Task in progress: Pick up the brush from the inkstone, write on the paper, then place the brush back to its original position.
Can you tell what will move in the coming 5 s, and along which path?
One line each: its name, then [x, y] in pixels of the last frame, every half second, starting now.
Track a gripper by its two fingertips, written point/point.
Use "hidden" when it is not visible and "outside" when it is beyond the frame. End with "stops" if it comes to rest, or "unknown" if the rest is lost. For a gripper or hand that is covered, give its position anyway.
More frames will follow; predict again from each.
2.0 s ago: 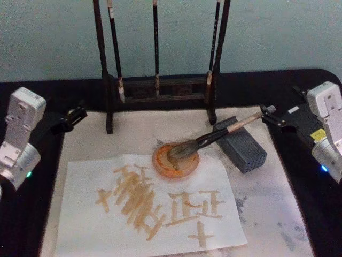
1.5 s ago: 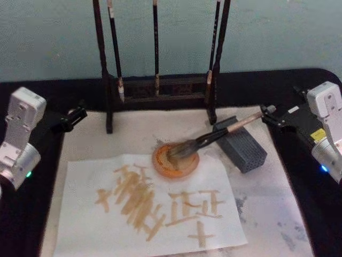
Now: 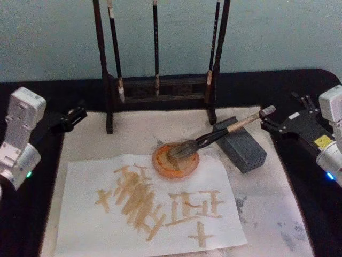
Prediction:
robot's right gripper: [262, 115]/[292, 98] [256, 118]/[282, 108] [265, 113]/[281, 116] [271, 113]/[285, 122] [275, 110]/[283, 123] [275, 110]/[281, 126] [275, 106]/[282, 122] [277, 103]/[282, 122] [272, 108]/[275, 127] [267, 107]/[271, 126] [259, 106]/[265, 124]

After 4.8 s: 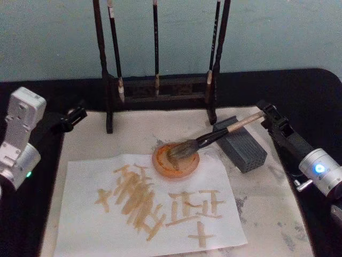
large calligraphy brush: [217, 134] [217, 134] [217, 134] [217, 134] [217, 134] [214, 134] [202, 135] [187, 134] [188, 131] [194, 123] [187, 126]
round orange ink dish: [176, 161] [176, 161] [176, 161] [176, 161] [176, 161] [176, 161] [171, 162] [164, 165] stops
white paper with brush marks: [149, 206] [149, 206] [149, 206] [149, 206] [149, 206] [149, 206] [145, 208] [139, 211] stops
robot's right gripper: [261, 106]/[266, 125] [259, 105]/[264, 123] [260, 109]/[263, 120] [262, 113]/[263, 117] [262, 113]/[263, 117] [261, 111]/[263, 114] [241, 104]/[243, 106] [218, 98]/[222, 98] [216, 92]/[219, 92] [221, 85]/[225, 84] [209, 86]/[213, 83]

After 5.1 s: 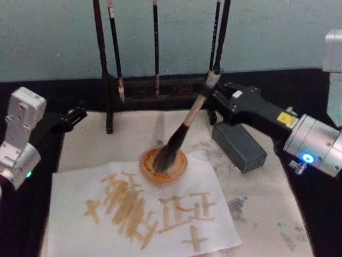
large calligraphy brush: [184, 127] [167, 149] [163, 155] [171, 157] [181, 159] [190, 158] [195, 153] [167, 165] [176, 167] [190, 165] [197, 158]
robot's right gripper: [205, 90]/[209, 86] [184, 112]/[188, 108] [181, 117]/[185, 113] [193, 123]/[197, 119] [202, 125]/[206, 121] [219, 123]/[223, 120] [221, 117]/[225, 114] [190, 127]/[194, 123] [193, 133]/[197, 130] [216, 127]/[220, 124] [230, 121]/[234, 119]

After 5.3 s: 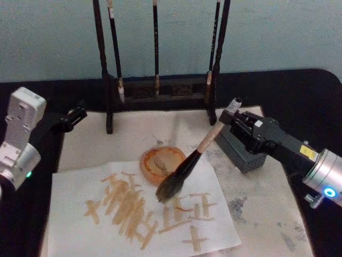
large calligraphy brush: [196, 154] [193, 137] [191, 119] [193, 112] [197, 114] [197, 119] [197, 123] [198, 127] [200, 128] [201, 131] [202, 132]
robot's right gripper: [225, 115]/[228, 113] [220, 92]/[223, 91] [226, 74]/[229, 74] [229, 75]/[232, 75] [234, 78]/[236, 79] [233, 86]/[235, 87] [234, 90]/[236, 92] [236, 93]/[238, 94] [239, 98]/[241, 99] [241, 102]/[243, 104] [245, 107]/[248, 109]

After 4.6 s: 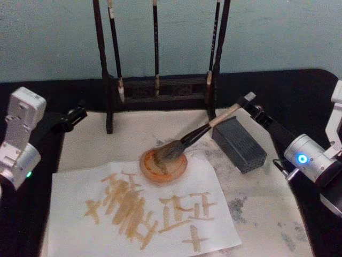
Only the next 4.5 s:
robot's right gripper: [242, 103]/[244, 105] [246, 108]/[248, 110] [247, 111]/[249, 114] [248, 114]/[250, 116] [248, 114]/[251, 116] [245, 114]/[252, 120] [244, 111]/[258, 121] [243, 112]/[260, 122] [253, 120]/[273, 128] [260, 122]/[284, 126]

